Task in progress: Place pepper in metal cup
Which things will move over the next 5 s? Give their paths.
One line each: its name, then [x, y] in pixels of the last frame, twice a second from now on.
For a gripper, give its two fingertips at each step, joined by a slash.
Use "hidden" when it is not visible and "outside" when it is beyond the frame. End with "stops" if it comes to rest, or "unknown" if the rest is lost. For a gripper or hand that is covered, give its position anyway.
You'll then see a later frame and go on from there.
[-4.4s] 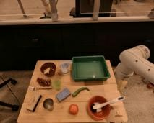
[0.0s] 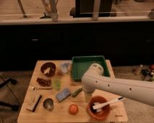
robot's right gripper: [86, 102]/[83, 84] [84, 101]/[81, 83] [82, 101]/[79, 83] [80, 100]/[77, 83] [77, 101]/[75, 83] [75, 101]/[73, 83] [72, 101]/[70, 84] [76, 100]/[71, 84] [79, 99]/[72, 84] [81, 98]/[74, 84] [82, 98]/[74, 85]

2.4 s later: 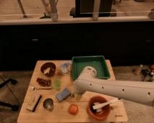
robot's right gripper: [75, 101]/[73, 83] [73, 101]/[71, 83] [75, 101]/[71, 84] [78, 99]/[72, 84] [81, 99]/[73, 84] [82, 98]/[74, 84] [81, 99]/[74, 85] [81, 99]/[74, 86] [80, 100]/[73, 86] stops

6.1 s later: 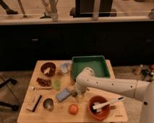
green chili pepper: [80, 91] [80, 91] [80, 91] [80, 91] [80, 91] [80, 91] [81, 92] [81, 94] [80, 93] [75, 92] [71, 92]
robot's right gripper: [79, 102]/[73, 88] [79, 102]/[73, 88] [79, 103]/[73, 88] [79, 103]/[73, 89] [79, 103]/[73, 88] [81, 102]/[74, 88] [79, 98]/[76, 92] [79, 95]/[78, 94] [77, 94]/[76, 93] [72, 93]/[72, 92] [66, 93]/[66, 92]

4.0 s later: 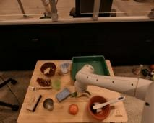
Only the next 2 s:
green chili pepper: [80, 93] [75, 92] [71, 92] [64, 93] [58, 93]
robot's right gripper: [77, 94]/[76, 93] [72, 93]/[72, 92] [66, 93]/[66, 92] [61, 94]/[60, 93] [56, 94]/[55, 93]

